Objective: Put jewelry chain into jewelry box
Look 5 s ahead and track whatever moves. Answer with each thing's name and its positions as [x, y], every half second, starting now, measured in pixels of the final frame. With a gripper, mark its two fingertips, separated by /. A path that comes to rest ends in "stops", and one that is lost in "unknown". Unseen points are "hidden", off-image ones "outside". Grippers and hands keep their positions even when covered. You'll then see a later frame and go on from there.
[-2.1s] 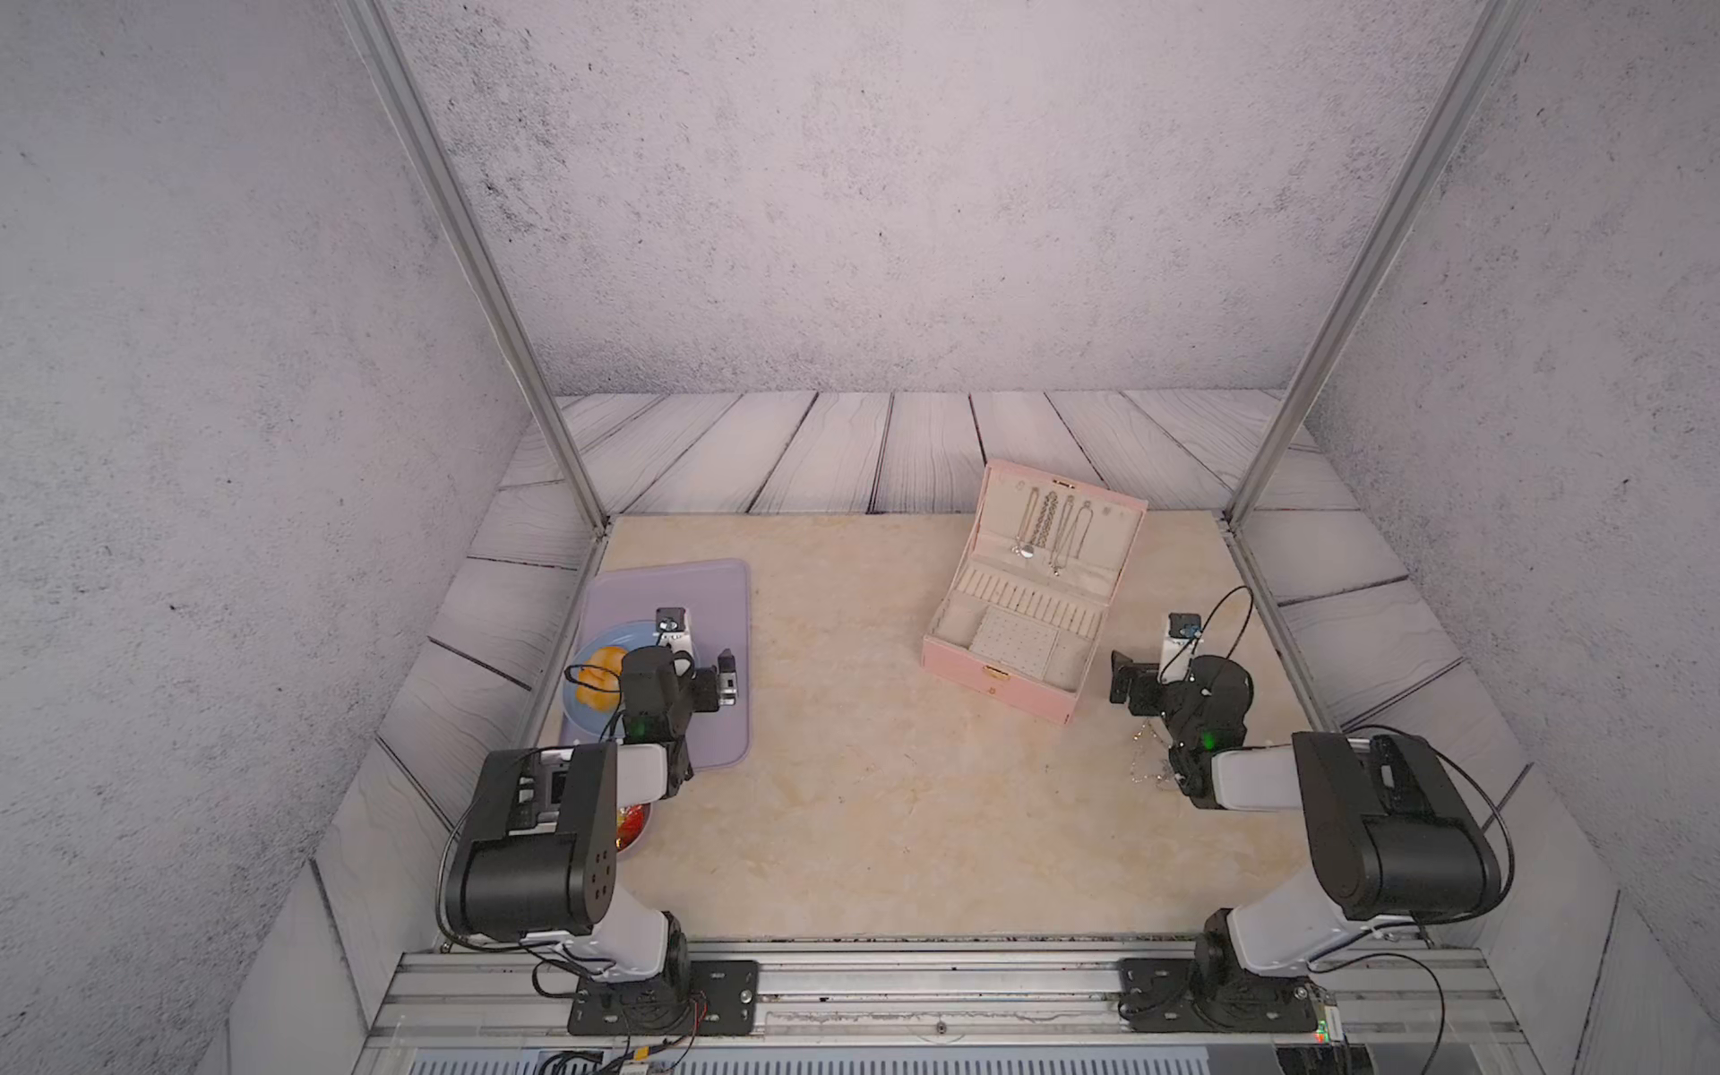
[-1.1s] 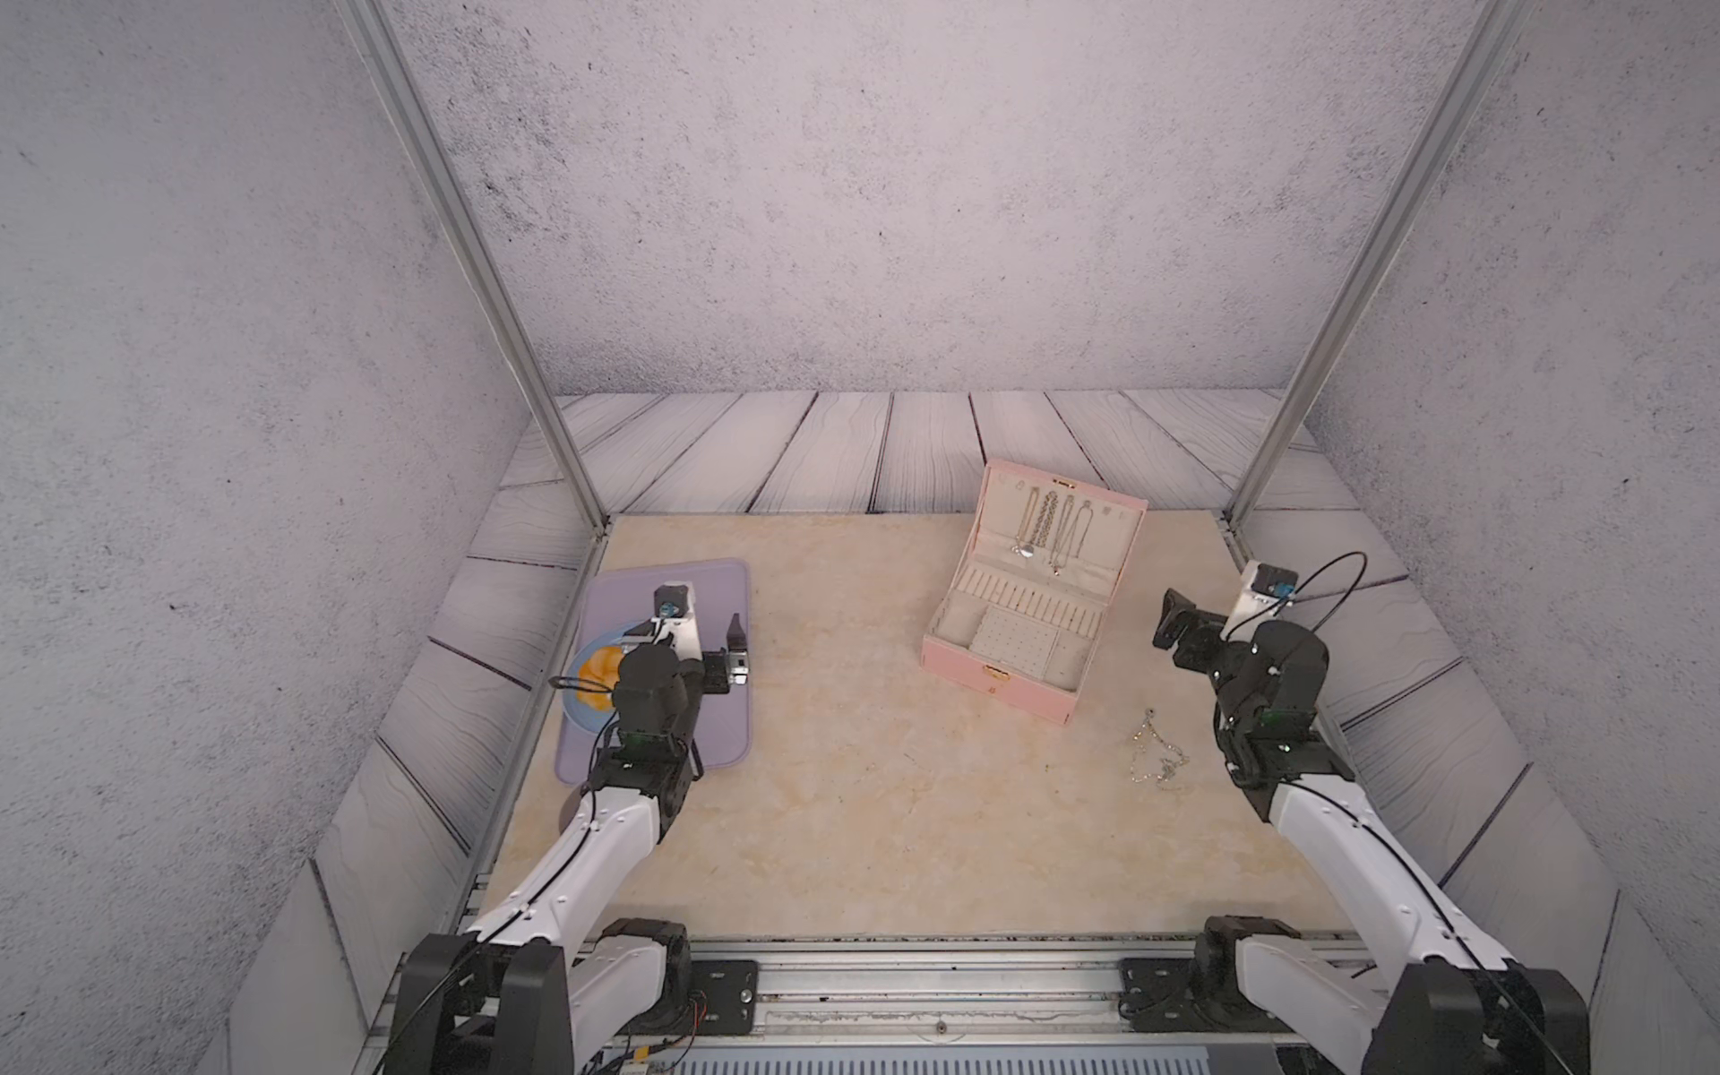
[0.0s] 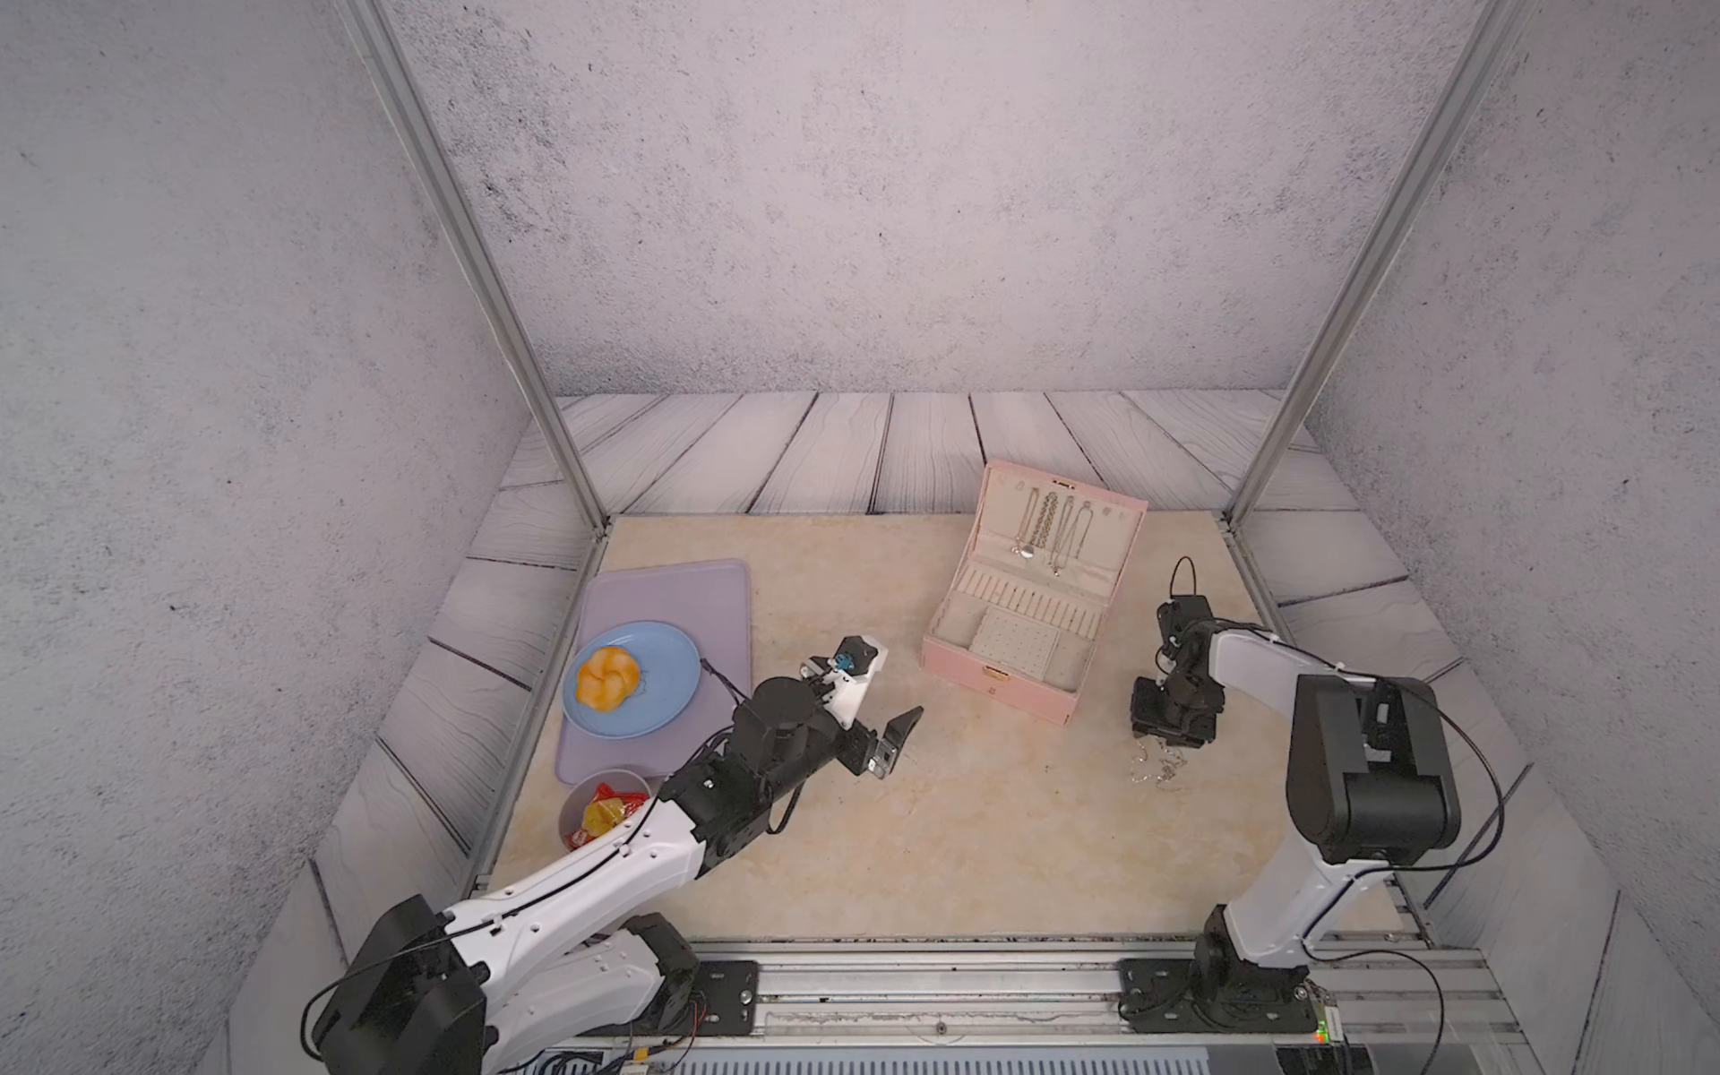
thin silver chain: [1158, 750] [1158, 750] [1148, 754] [1103, 760] [1029, 769] [989, 782] [989, 782] [989, 782] [986, 782] [972, 778] [962, 769]
robot's left gripper: [861, 664]/[919, 710] [861, 665]/[919, 711] [861, 668]/[920, 714] [883, 690]/[930, 740] [911, 718]/[942, 771] [946, 744]/[966, 794] [973, 737]/[985, 768] [981, 745]/[989, 765] [981, 750]/[983, 755] [971, 738]/[973, 742] [964, 723]/[966, 727]
robot's right gripper: [1136, 734]/[1166, 742] [1133, 728]/[1139, 730] [1126, 735]/[1126, 735] [1066, 737]/[1066, 737] [1016, 745]/[1016, 745] [995, 756]/[995, 756] [991, 759]/[991, 759] [991, 759]/[991, 759] [991, 759]/[991, 759] [982, 756]/[994, 745] [980, 741]/[994, 721]

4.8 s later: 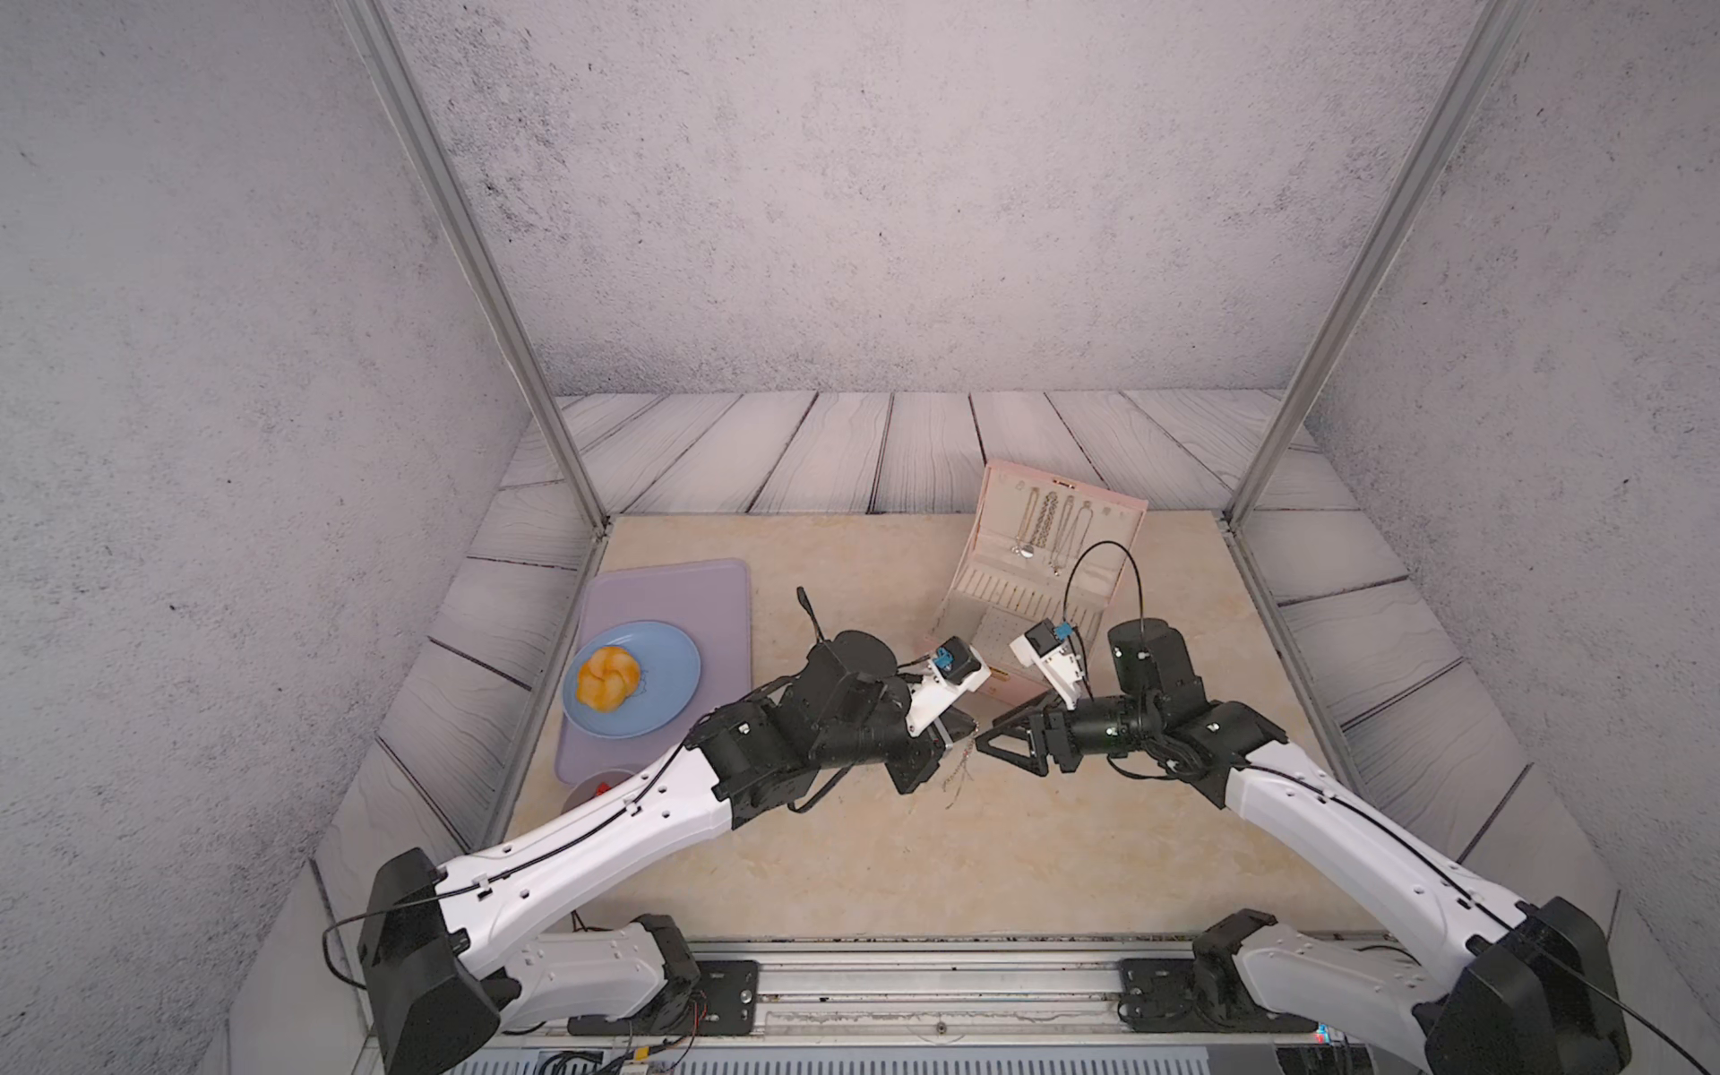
thin silver chain: [959, 771] [967, 765] [974, 759] [981, 751] [988, 744] [989, 735] [981, 747] [975, 761] [972, 763] [971, 759] [974, 749]
robot's right gripper: [977, 743]/[993, 727] [974, 753]/[986, 725] [959, 749]/[964, 730] [958, 745]/[960, 737] [969, 731]/[969, 730] [1002, 708]/[1003, 707] [990, 722]/[990, 722] [969, 764]/[977, 747] [962, 770]/[968, 751] [963, 766]/[966, 757] [973, 751]/[973, 751]

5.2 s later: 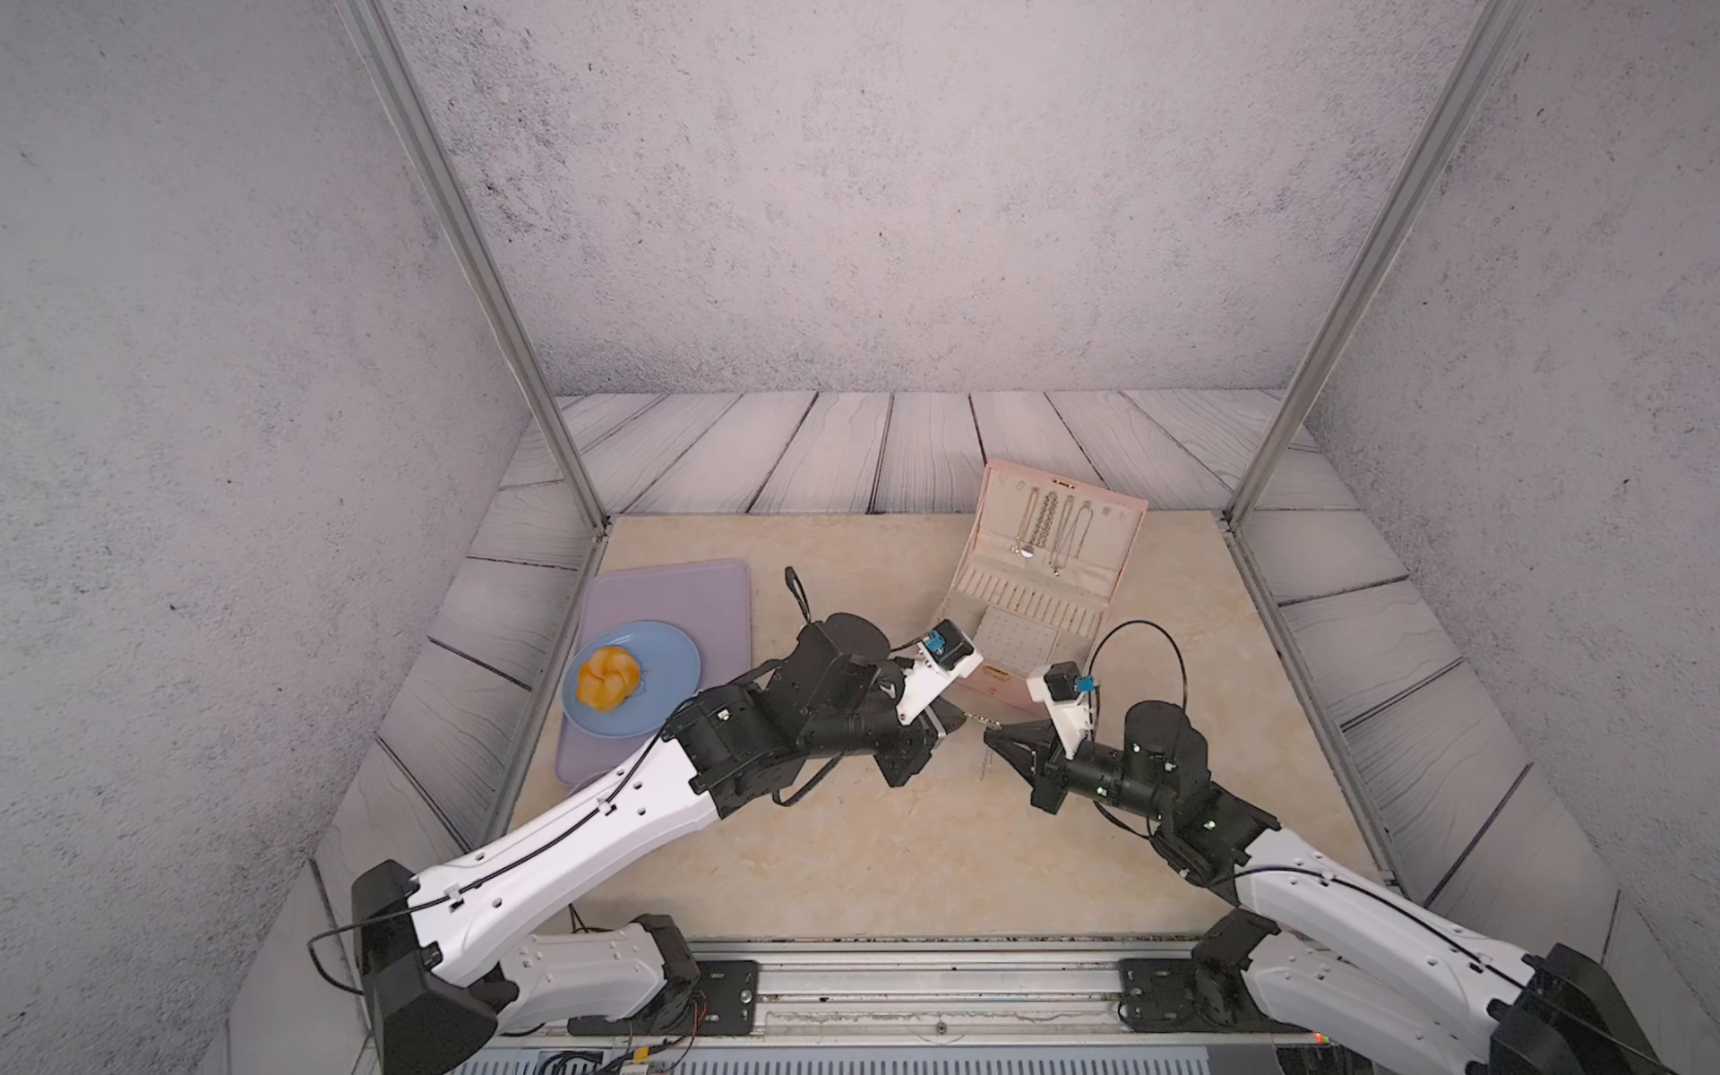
thin silver chain: [976, 744] [996, 730] [1019, 736] [1034, 739] [1037, 742] [1043, 732] [1046, 718] [1033, 718] [1021, 718] stops
pink jewelry box: [1035, 589] [1035, 589] [1035, 589] [1035, 589] [1035, 589] [1018, 597] [981, 622] [954, 650] [927, 679] [916, 691] [916, 691]
robot's left gripper: [957, 716]/[960, 720] [962, 743]/[964, 746] [979, 737]/[993, 755] [925, 666]/[959, 691] [923, 596]/[960, 613] [938, 610]/[943, 612] [862, 676]/[868, 676] [814, 754]/[849, 750] [842, 653]/[887, 672] [948, 607]/[966, 631] [961, 592]/[974, 610]
robot's right gripper: [986, 735]/[986, 735] [1020, 699]/[1020, 699] [1028, 704]/[1028, 704] [1043, 712]/[1043, 712] [1049, 716]/[1049, 716] [1052, 709]/[1052, 709] [1059, 702]/[1059, 702] [1038, 718]/[1038, 718] [1026, 711]/[1026, 711] [1025, 691]/[1025, 691] [1028, 682]/[1028, 682]

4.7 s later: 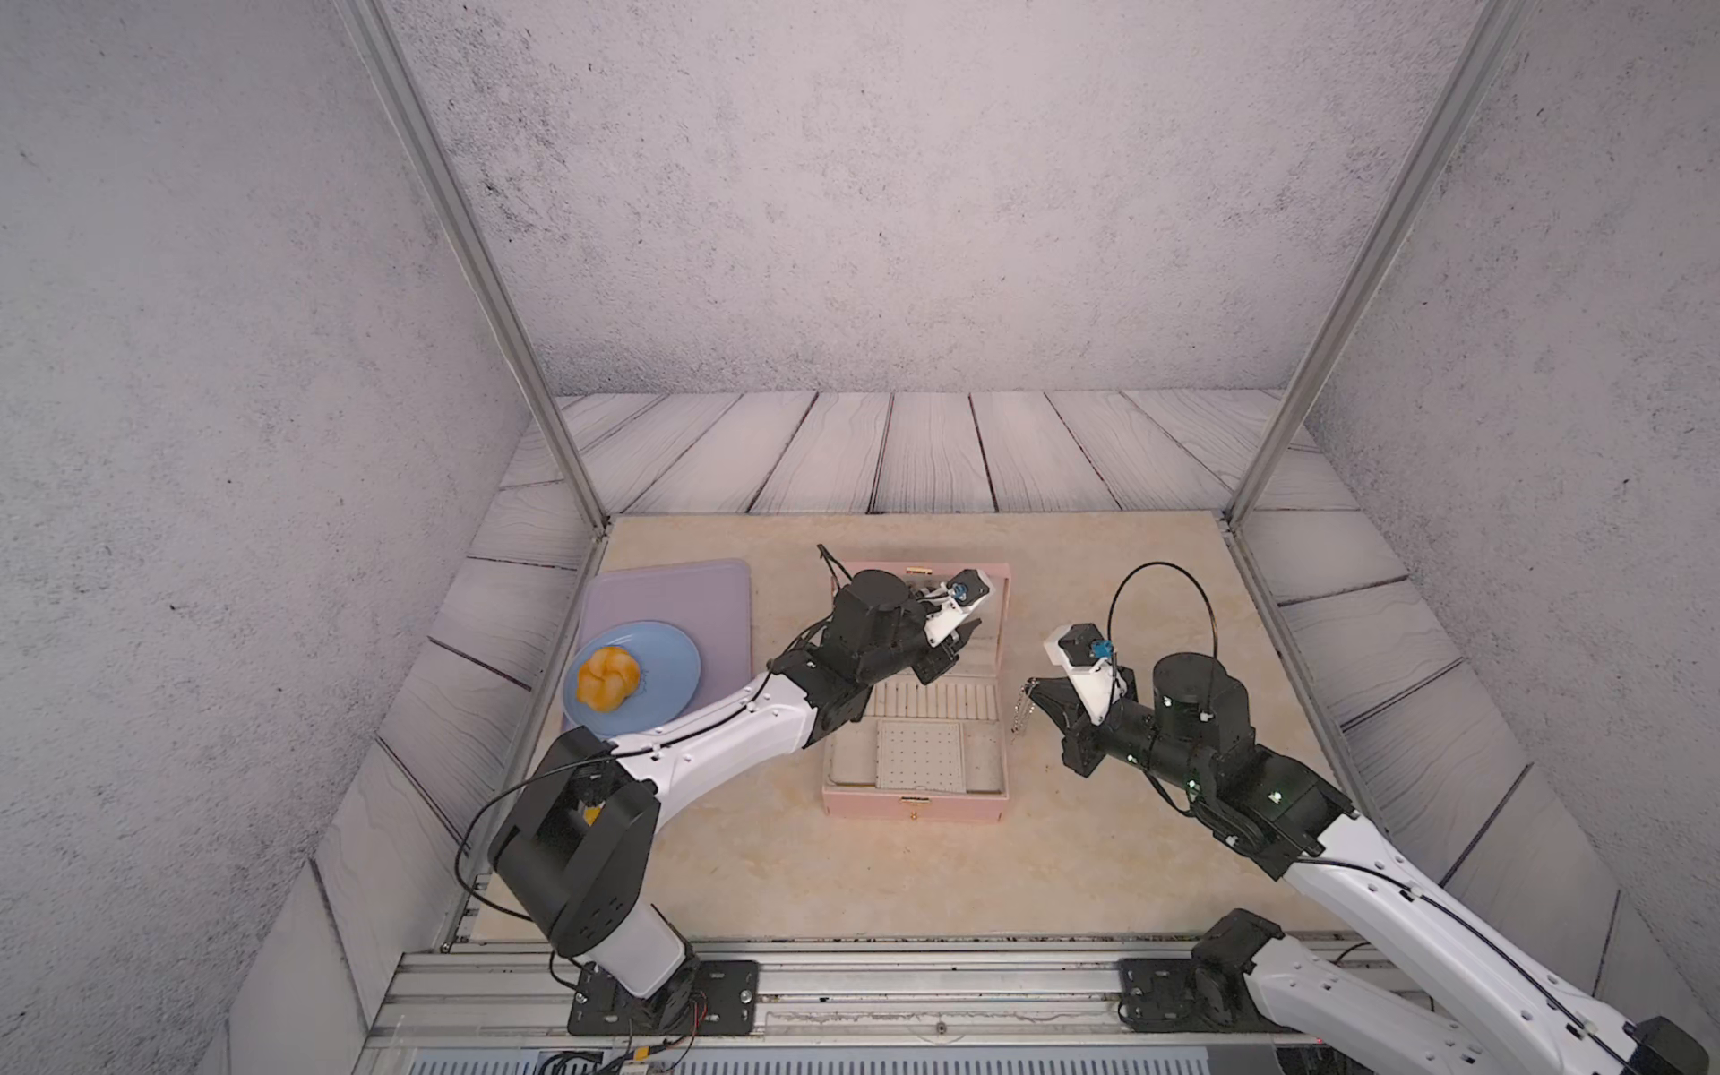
robot's left gripper: [962, 600]/[977, 621] [958, 584]/[972, 603] [964, 575]/[979, 594] [968, 577]/[980, 597] [968, 588]/[974, 605] [966, 595]/[970, 609] [965, 597]/[969, 609] [942, 605]/[967, 646] [961, 666]/[991, 698] [1003, 671]/[1029, 696] [1017, 675]/[1026, 684]

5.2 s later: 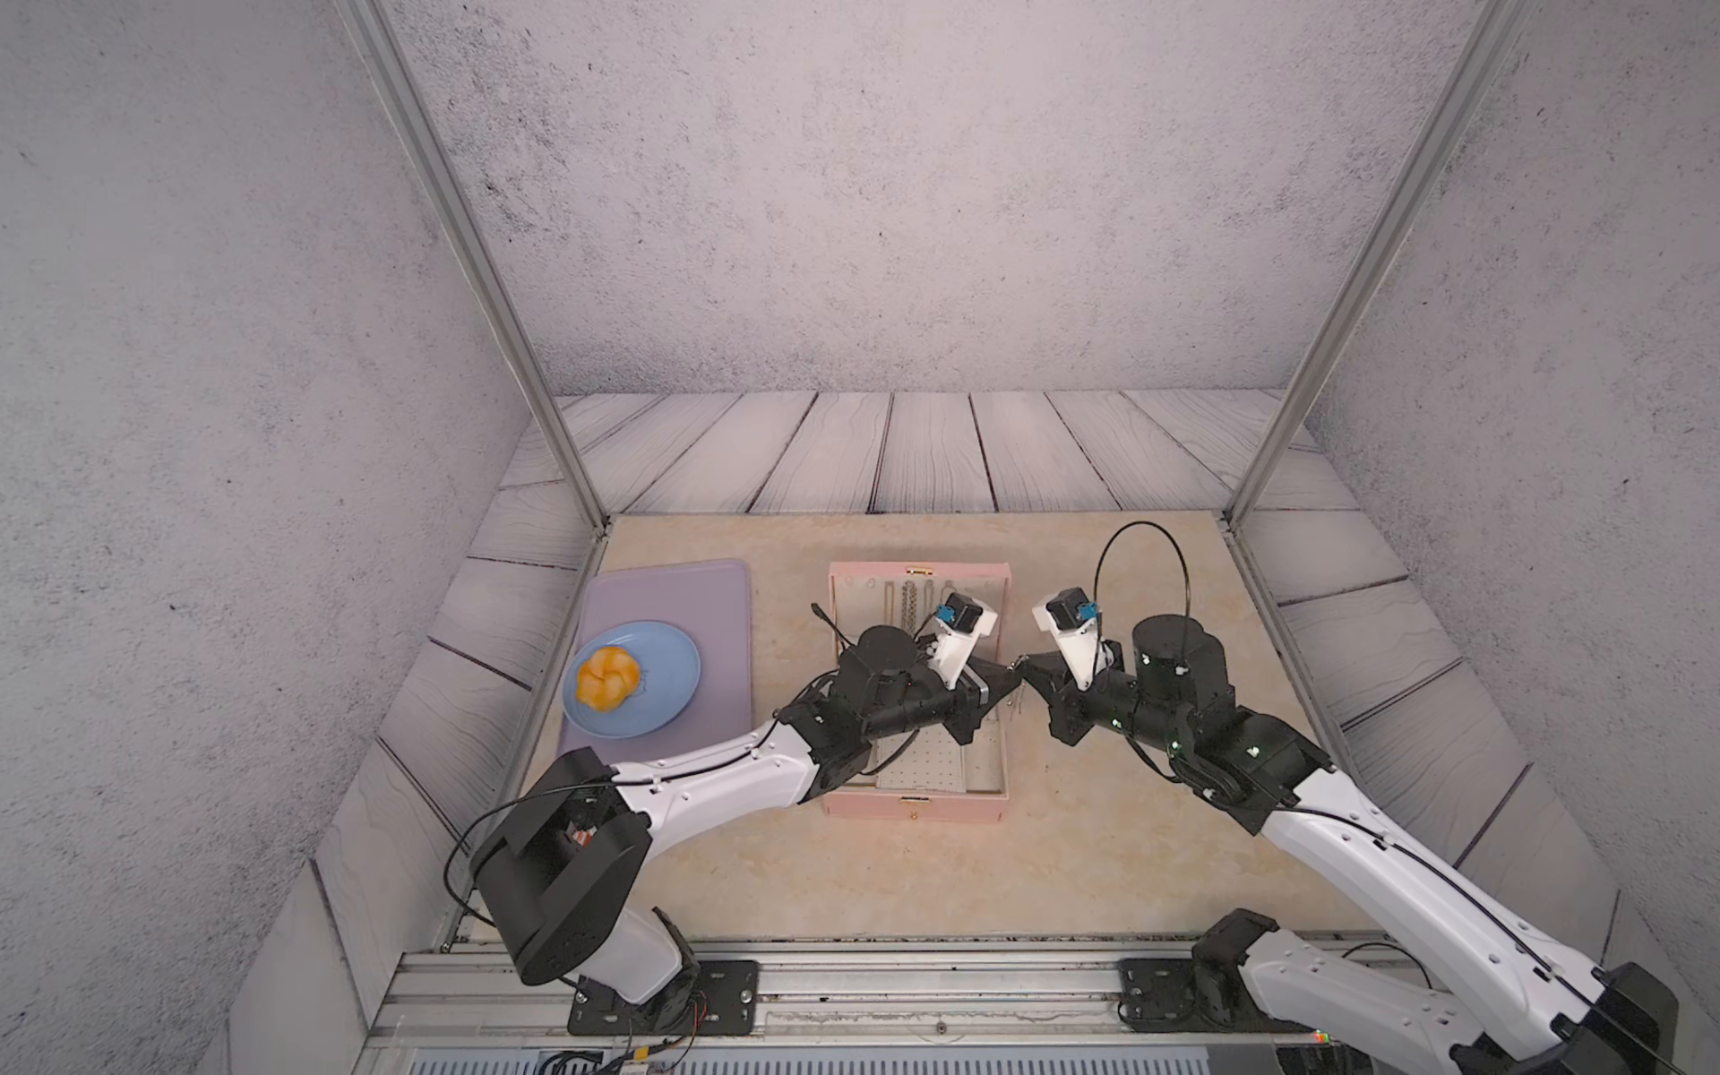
thin silver chain: [1013, 688] [978, 659] [959, 638] [965, 629] stops
robot's left gripper: [1016, 674]/[1018, 676] [965, 644]/[967, 646] [945, 613]/[947, 614] [952, 596]/[955, 597] stops
robot's right gripper: [1015, 666]/[1015, 666] [990, 646]/[990, 646] [966, 619]/[966, 619] [974, 602]/[974, 602] stops

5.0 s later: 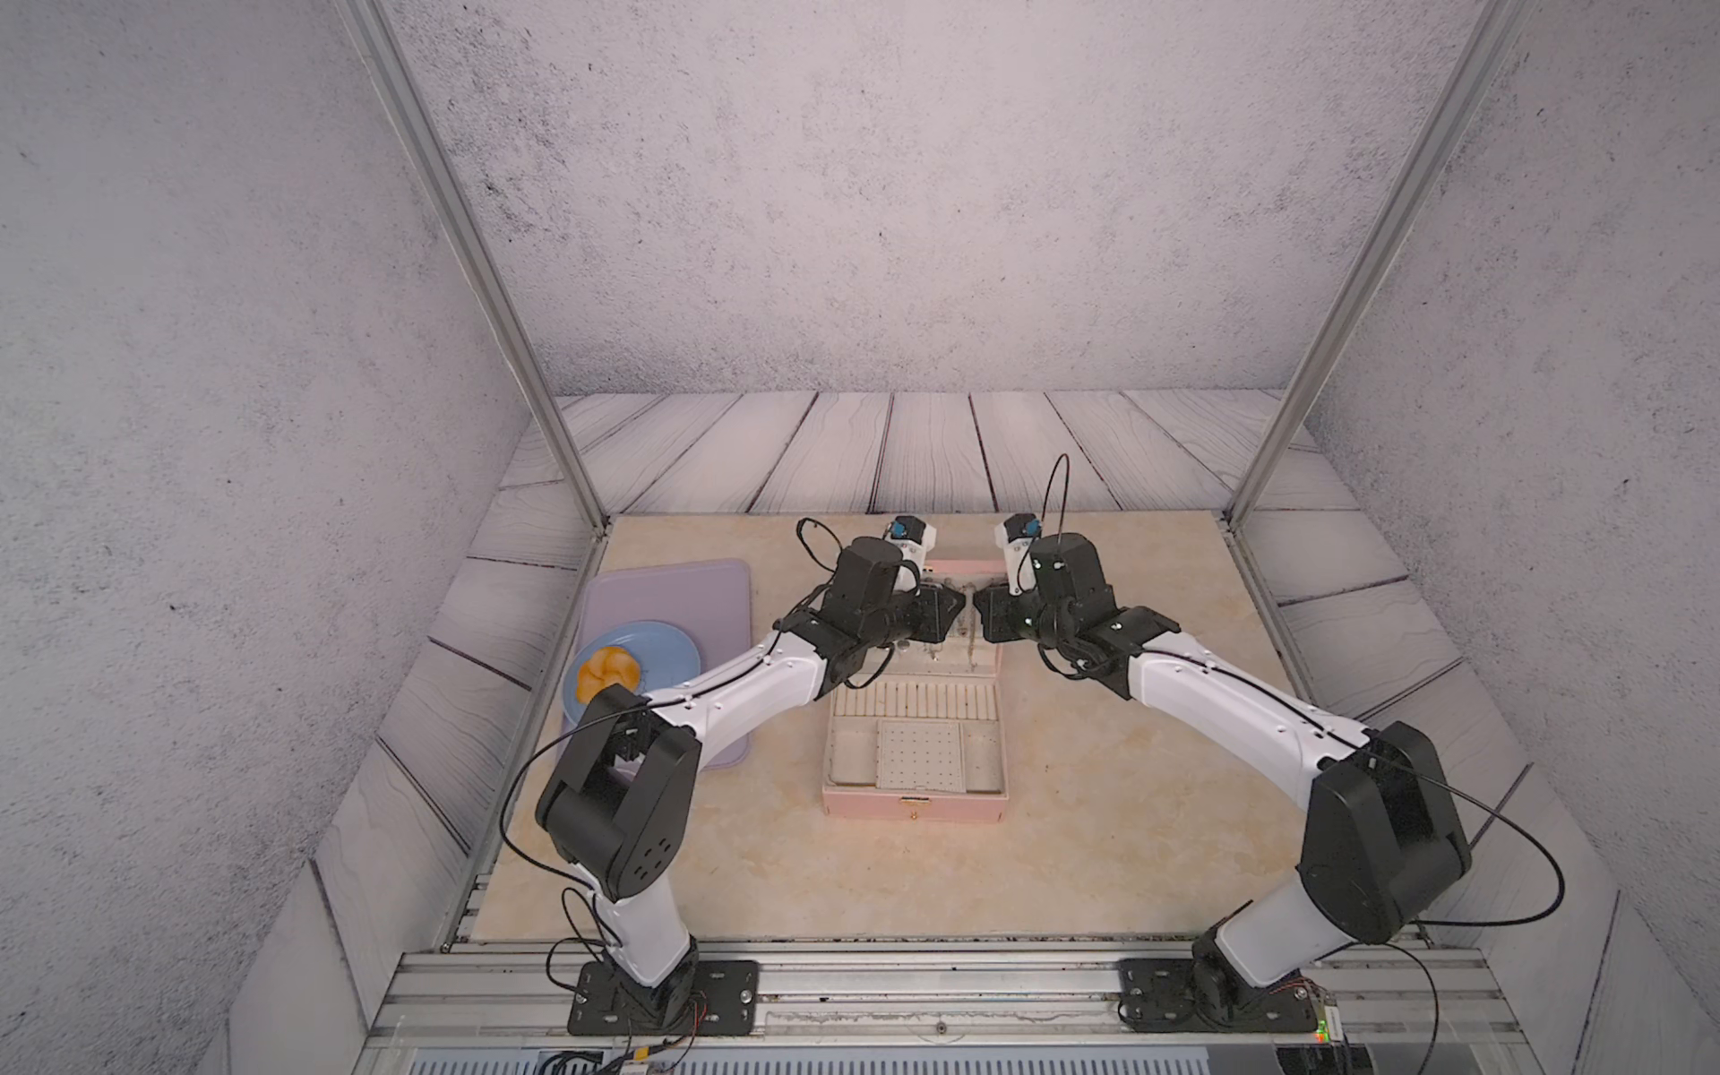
robot's left gripper: [950, 598]/[963, 599] [946, 607]/[963, 610] [922, 626]/[946, 639] [920, 633]/[942, 650] [919, 631]/[941, 650] [917, 630]/[940, 648] [914, 628]/[937, 646] [907, 622]/[931, 641] [869, 615]/[892, 638] [867, 627]/[881, 654] [868, 642]/[873, 652]
robot's right gripper: [975, 597]/[982, 596] [985, 595]/[996, 593] [990, 607]/[1036, 573] [959, 606]/[978, 555] [962, 592]/[968, 563] [964, 583]/[968, 563] [969, 572]/[971, 561] [973, 575]/[985, 539] [992, 559]/[1025, 539] [975, 634]/[1002, 630] [972, 648]/[997, 645]

